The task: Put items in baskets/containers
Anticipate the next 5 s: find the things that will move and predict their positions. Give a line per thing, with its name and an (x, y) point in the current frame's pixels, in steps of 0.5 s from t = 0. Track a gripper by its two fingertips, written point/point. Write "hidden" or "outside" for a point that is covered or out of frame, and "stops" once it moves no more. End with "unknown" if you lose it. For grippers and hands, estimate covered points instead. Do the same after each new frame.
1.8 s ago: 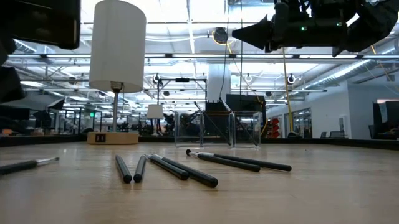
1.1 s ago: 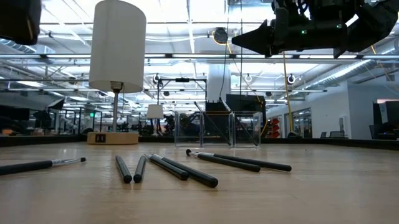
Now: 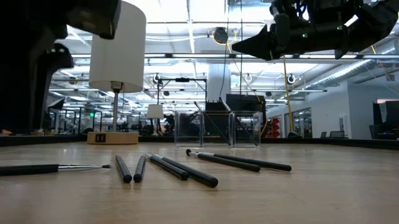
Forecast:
long black makeup brush: (41, 169) (41, 169) (41, 169) (41, 169) (41, 169) (42, 169) (54, 168) (61, 166) stops
thin black makeup brush: (123, 169) (123, 169) (123, 169) (123, 169) (123, 169) (123, 169) (143, 167) (150, 167) (153, 166) stops
thin black makeup brush: (140, 169) (140, 169) (140, 169) (140, 169) (140, 169) (140, 169) (159, 167) (176, 166) (173, 166) (175, 166) (176, 166)
thin black makeup brush: (166, 167) (166, 167) (166, 167) (166, 167) (166, 167) (166, 167) (174, 166) (191, 165) (204, 164) (210, 164) (214, 164)
long black makeup brush: (185, 170) (185, 170) (185, 170) (185, 170) (185, 170) (185, 170) (191, 170) (209, 168) (227, 167) (230, 167) (232, 167)
robot's left gripper: (36, 132)/(23, 132) (38, 169)/(18, 173) (41, 193)/(28, 202) (42, 201)/(38, 204) (40, 202)/(40, 202) (49, 179)/(48, 179) (69, 154)/(69, 154) (92, 152)/(89, 153) (87, 155)/(83, 158) (79, 192)/(70, 202) (86, 192)/(80, 198)

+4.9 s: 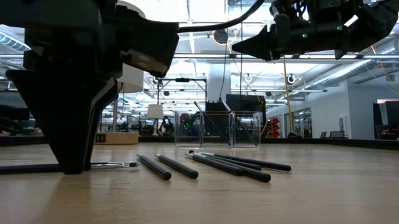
long black makeup brush: (61, 167) (61, 167) (62, 166) (70, 164) stops
thin black makeup brush: (154, 167) (154, 167) (154, 167) (199, 164) stops
thin black makeup brush: (176, 166) (176, 166) (176, 166) (206, 163) stops
robot's left gripper: (85, 191)/(78, 200) (89, 193)/(87, 195) (98, 170)/(97, 171) (98, 157)/(98, 157) (103, 125)/(103, 125) (98, 140)/(94, 142) (109, 150)/(103, 155) (106, 164)/(100, 170) (115, 165)/(109, 170) stops

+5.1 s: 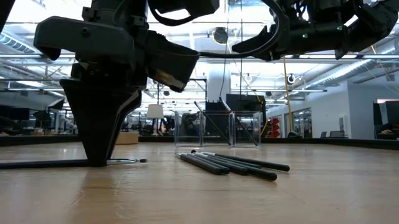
long black makeup brush: (68, 163) (68, 163) (67, 162) (75, 161) (98, 159) (120, 158) (142, 156) (150, 156) (151, 156) (160, 155) (170, 153)
thin black makeup brush: (198, 164) (198, 164) (198, 164) (198, 164) (198, 164) (198, 164) (199, 164) (215, 162) (259, 160) (279, 160) (292, 162)
thin black makeup brush: (204, 163) (204, 163) (204, 163) (204, 163) (204, 163) (204, 163) (206, 163) (222, 162) (278, 161) (299, 161) (308, 162)
thin black makeup brush: (217, 164) (217, 164) (217, 164) (217, 164) (217, 164) (217, 164) (217, 164) (232, 163) (293, 162) (312, 162) (318, 163)
long black makeup brush: (237, 166) (237, 166) (237, 166) (237, 166) (237, 166) (237, 166) (237, 166) (249, 166) (302, 165) (319, 165) (325, 165)
fluffy black makeup brush: (226, 161) (226, 161) (226, 161) (226, 161) (226, 161) (226, 161) (226, 161) (244, 162) (316, 159) (336, 159) (340, 159)
slim black makeup brush: (244, 161) (244, 161) (244, 161) (244, 161) (244, 161) (244, 161) (244, 161) (255, 162) (331, 161) (350, 161) (352, 162)
robot's left gripper: (118, 167)/(113, 170) (123, 166)/(118, 169) (104, 190)/(103, 191) (127, 159)/(127, 159) (132, 152)/(132, 152) (107, 146)/(98, 148) (148, 152)/(136, 153) (144, 178)/(138, 179) (150, 167)/(150, 167) (164, 124)/(163, 124) (195, 52)/(194, 52)
robot's right gripper: (233, 46)/(233, 46) (233, 46)/(233, 46) (233, 47)/(233, 47) (233, 47)/(233, 47) (233, 47)/(233, 47) (233, 48)/(233, 48) (233, 53)/(233, 53) (234, 58)/(234, 58) (234, 59)/(234, 59) (235, 60)/(235, 60) (235, 63)/(235, 63)

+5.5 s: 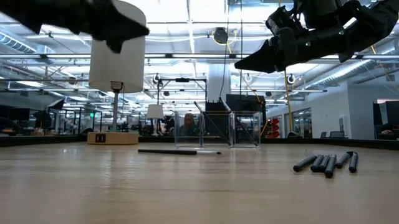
thin black makeup brush: (305, 163) (305, 163) (305, 163) (305, 163) (294, 163) (282, 163) (270, 163) (257, 162) (259, 162) stops
thin black makeup brush: (317, 163) (317, 163) (317, 163) (317, 163) (305, 163) (293, 162) (284, 162) (278, 162) (268, 162) stops
thin black makeup brush: (324, 163) (324, 163) (324, 163) (324, 163) (315, 163) (305, 163) (296, 162) (286, 162) (291, 162) stops
long black makeup brush: (331, 166) (331, 166) (331, 166) (331, 166) (333, 166) (335, 166) (338, 166) (342, 166) (338, 165) stops
fluffy black makeup brush: (343, 160) (343, 160) (343, 160) (343, 160) (332, 159) (320, 159) (313, 159) stops
slim black makeup brush: (353, 162) (353, 162) (353, 162) (353, 162) (348, 161) (342, 160) (339, 160) stops
robot's left gripper: (148, 31)/(148, 31) (141, 52)/(141, 51) (142, 46)/(142, 46) (142, 52)/(142, 52) (142, 55)/(142, 55) (142, 57)/(142, 57) (141, 59)/(141, 59) (141, 59)/(141, 59) (141, 59)/(141, 58) (141, 61)/(141, 61) (141, 62)/(141, 62)
robot's right gripper: (236, 63)/(236, 63) (247, 66)/(247, 66) outside outside (345, 159)/(345, 159) (283, 148)/(283, 148) (278, 157)/(278, 157) (274, 152)/(274, 152) (265, 124)/(265, 124) (283, 83)/(283, 84) (284, 103)/(286, 108)

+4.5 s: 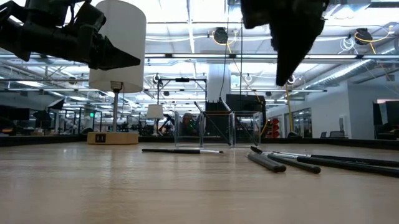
slim black makeup brush: (339, 159) (339, 159) (339, 159) (339, 159) (339, 159) (339, 159) (341, 158) (339, 150) (272, 85) (209, 34) (214, 75)
robot's right gripper: (283, 83)/(283, 84) (284, 103)/(286, 108) (300, 125)/(301, 126) (305, 134)/(307, 135) (319, 152)/(320, 152) (323, 163)/(324, 162) (336, 175)/(336, 174) (320, 154)/(320, 154) (258, 84)/(258, 84) (205, 25)/(205, 25) (213, 66)/(213, 66)

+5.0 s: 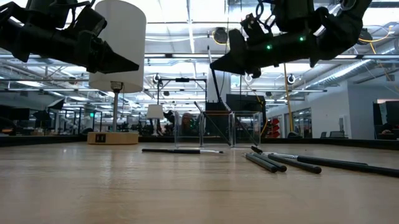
fluffy black makeup brush: (310, 159) (310, 159) (310, 159) (310, 159) (310, 159) (310, 159) (310, 159) (310, 159) (311, 159) (318, 158) (325, 158)
slim black makeup brush: (214, 75) (207, 95) (209, 107) (211, 114) (211, 119) (211, 123) stops
robot's right gripper: (213, 66)/(213, 66) (207, 88)/(207, 88) (206, 101)/(206, 101) (208, 104)/(208, 104) (208, 106)/(210, 106) (200, 76)/(202, 77) (220, 35)/(222, 39) (294, 141)/(295, 141) (301, 150)/(301, 149) (315, 152)/(315, 150) (317, 157)/(317, 155)

